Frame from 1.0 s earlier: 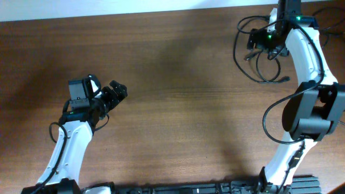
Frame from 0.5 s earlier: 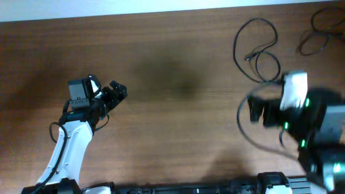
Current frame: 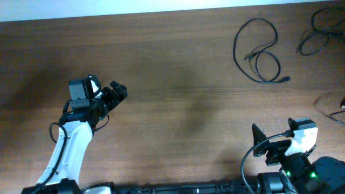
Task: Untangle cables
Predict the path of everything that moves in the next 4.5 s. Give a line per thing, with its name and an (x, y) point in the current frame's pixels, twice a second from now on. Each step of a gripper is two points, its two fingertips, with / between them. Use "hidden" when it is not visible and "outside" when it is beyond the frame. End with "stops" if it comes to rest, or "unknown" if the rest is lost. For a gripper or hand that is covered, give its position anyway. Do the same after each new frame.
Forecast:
robot's left gripper: (110, 104)/(125, 88) (110, 104)/(125, 88) (110, 104)/(125, 88) (110, 104)/(125, 88) (97, 102)/(116, 88) (81, 133)/(112, 134) (97, 113)/(126, 115) (95, 112)/(125, 115) stops
robot's right gripper: (254, 125)/(287, 119) (251, 108)/(283, 102) (242, 107)/(270, 102) (244, 106)/(274, 102) stops

